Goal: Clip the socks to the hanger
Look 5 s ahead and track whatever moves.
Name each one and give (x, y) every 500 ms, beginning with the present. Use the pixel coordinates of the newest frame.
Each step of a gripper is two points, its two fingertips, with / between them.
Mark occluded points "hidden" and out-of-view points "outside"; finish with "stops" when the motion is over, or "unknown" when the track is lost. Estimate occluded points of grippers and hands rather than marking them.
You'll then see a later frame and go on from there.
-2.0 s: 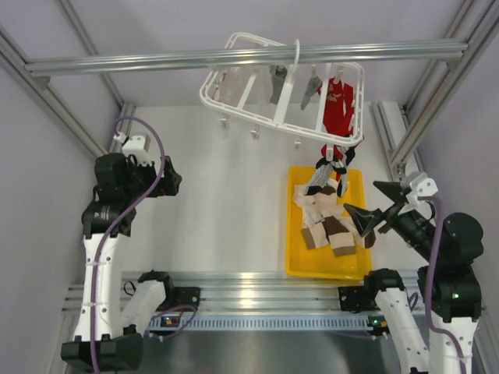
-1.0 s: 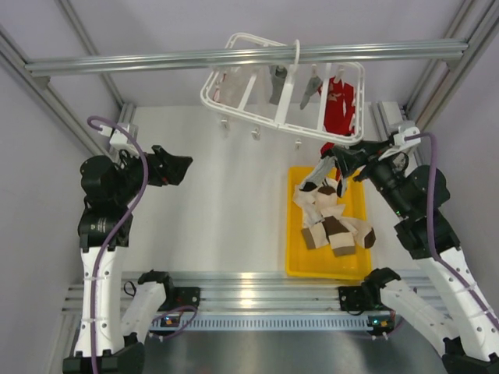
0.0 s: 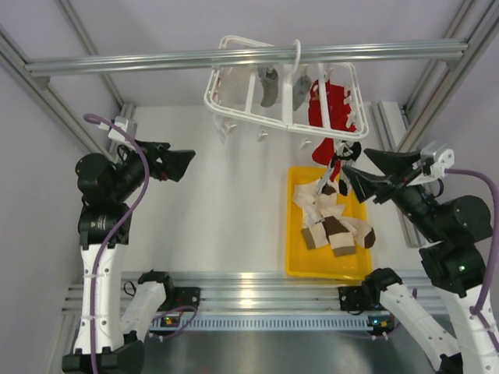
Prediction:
robot's left gripper: (169, 144)/(192, 150) (168, 139)/(192, 145) (167, 135)/(190, 139) (164, 133)/(187, 133) (170, 129)/(194, 134) (183, 125)/(207, 135) (213, 131)/(232, 149) (258, 130)/(272, 147) (278, 133)/(296, 144) (280, 137)/(296, 145) (286, 135)/(298, 141)
robot's right gripper: (344, 163)/(365, 148) (318, 161)/(332, 148) (316, 160)/(327, 150) (287, 166)/(308, 153) (290, 166)/(315, 152) (286, 153)/(309, 141) (299, 145)/(304, 142) (289, 150)/(293, 146) stops

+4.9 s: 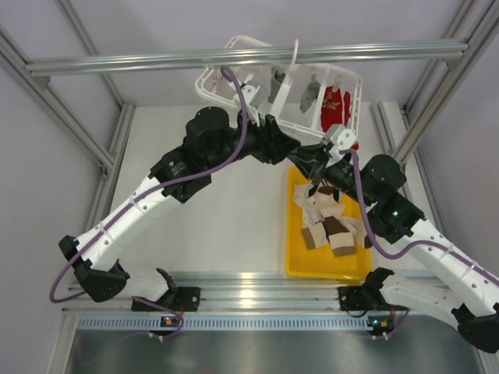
brown and beige striped sock: (331, 219) (331, 219) (331, 219) (331, 219) (331, 219) (332, 219) (334, 220) (333, 219) (331, 215) (324, 218) (301, 204)
robot's left gripper: (286, 135)/(298, 141) (294, 134)/(295, 134) (296, 135)/(297, 136) (296, 136)/(297, 136) stops
robot's right gripper: (287, 152)/(290, 148) (285, 161)/(298, 144) (305, 205)/(323, 174) (325, 238)/(328, 216) (348, 240)/(343, 222) (357, 246)/(347, 233) (352, 249)/(341, 237) (346, 252)/(341, 247) (332, 232)/(331, 231) (322, 214)/(322, 212) (313, 186)/(313, 185)

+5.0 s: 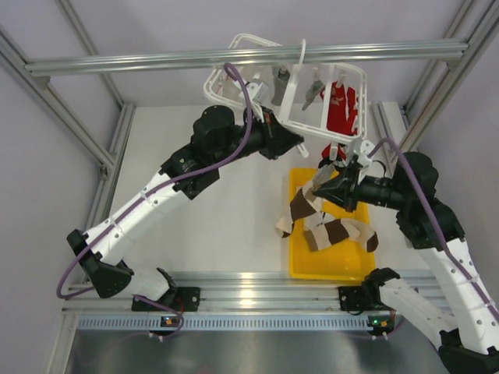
white clip hanger: (289, 90) (292, 90) (294, 92) (295, 92) (296, 92) (301, 93) (299, 92) stops
brown and beige striped sock: (300, 205) (313, 185) (307, 181) (308, 178) (310, 177) (309, 176) (321, 173) (326, 173) (326, 174) stops
robot's left gripper: (300, 136)/(300, 136) (303, 138)/(304, 139) (305, 136)/(306, 137) (306, 137)/(306, 137) (306, 136)/(307, 137) (305, 136)/(309, 139) (291, 139)/(300, 147) (261, 143)/(272, 155) (265, 137)/(279, 147) (274, 133)/(281, 138) (273, 131)/(274, 131)
robot's right gripper: (314, 190)/(314, 189) (314, 166)/(315, 165) (314, 161)/(315, 160) (316, 156)/(317, 156) (317, 150)/(318, 150) (317, 148)/(317, 148) (329, 147)/(329, 146) (340, 146)/(340, 146) (338, 149)/(338, 149) stops

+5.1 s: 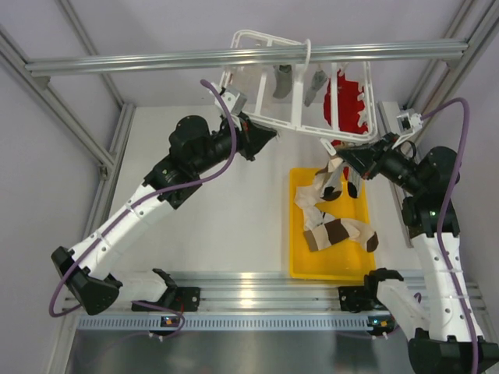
white clip hanger: (299, 88) (299, 89) (300, 90) (301, 89) (302, 89) (303, 89) (306, 89) (311, 89) (319, 90) stops
brown and beige striped sock: (330, 175) (312, 180) (317, 181) (312, 183) (311, 184) (311, 181) (309, 181) (312, 180) (312, 183) (324, 180) (322, 182)
robot's left gripper: (274, 131)/(274, 131) (278, 131)/(278, 131) (285, 136)/(285, 136) (292, 138)/(292, 138) (293, 138)/(293, 138) (292, 139)/(292, 139) (280, 134)/(292, 140) (282, 139)/(296, 143) (287, 137)/(300, 140) (294, 132)/(299, 133) (293, 131)/(294, 131)
robot's right gripper: (339, 150)/(340, 149) (332, 159)/(340, 154) (331, 166)/(335, 159) (300, 161)/(311, 148) (289, 150)/(302, 137) (291, 145)/(294, 142) (292, 146)/(295, 142) (293, 147)/(296, 144) (293, 147)/(296, 143) (295, 146)/(298, 143) (290, 168)/(306, 149)

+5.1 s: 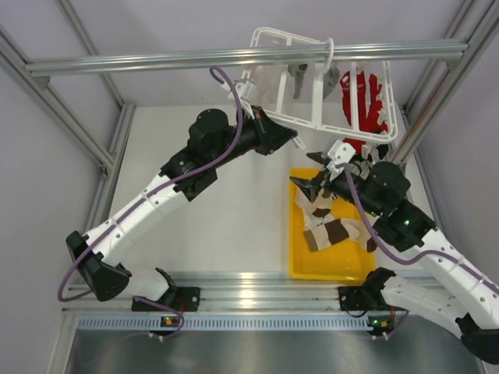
brown and beige striped sock: (341, 234) (341, 234) (341, 234) (341, 234) (343, 233) (331, 228) (314, 212) (313, 188) (315, 180) (311, 182) (308, 180)
robot's right gripper: (290, 176)/(306, 155) (312, 247)/(310, 225) (317, 246)/(312, 229) (318, 249)/(313, 237) (316, 241)/(316, 240) (314, 219)/(314, 218) (301, 201)/(302, 200) (316, 164)/(317, 163) (316, 153)/(317, 152) (309, 155)/(310, 154) (306, 154)/(307, 153)

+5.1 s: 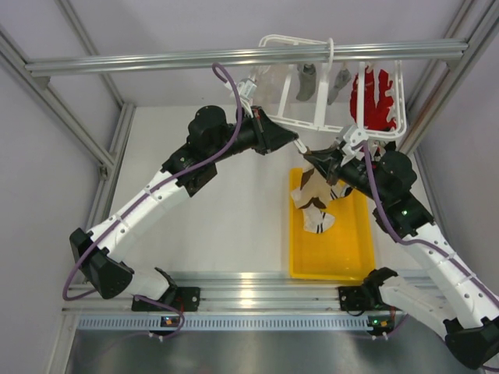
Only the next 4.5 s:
brown and beige striped sock: (320, 178) (322, 179) (323, 179) (325, 179) (327, 179) (331, 179) (338, 178) (340, 178) stops
brown and beige striped sock: (308, 180) (305, 180) (304, 180) (307, 179) (315, 176) (321, 175) (324, 176) (325, 176) (319, 176) (314, 179)
robot's left gripper: (296, 135)/(296, 135) (296, 135)/(296, 135) (295, 135)/(296, 135) (291, 134)/(301, 136) (276, 141)/(288, 147) (257, 140)/(270, 147) (273, 135)/(286, 145) (285, 130)/(293, 138) (291, 131)/(295, 134) (295, 134)/(298, 137)
robot's right gripper: (305, 154)/(306, 153) (303, 152)/(304, 151) (301, 152)/(302, 151) (301, 150)/(302, 149) (312, 145)/(313, 144) (333, 142)/(334, 141) (335, 141)/(336, 140) (334, 141)/(335, 141) (331, 148)/(337, 141) (325, 161)/(330, 151)

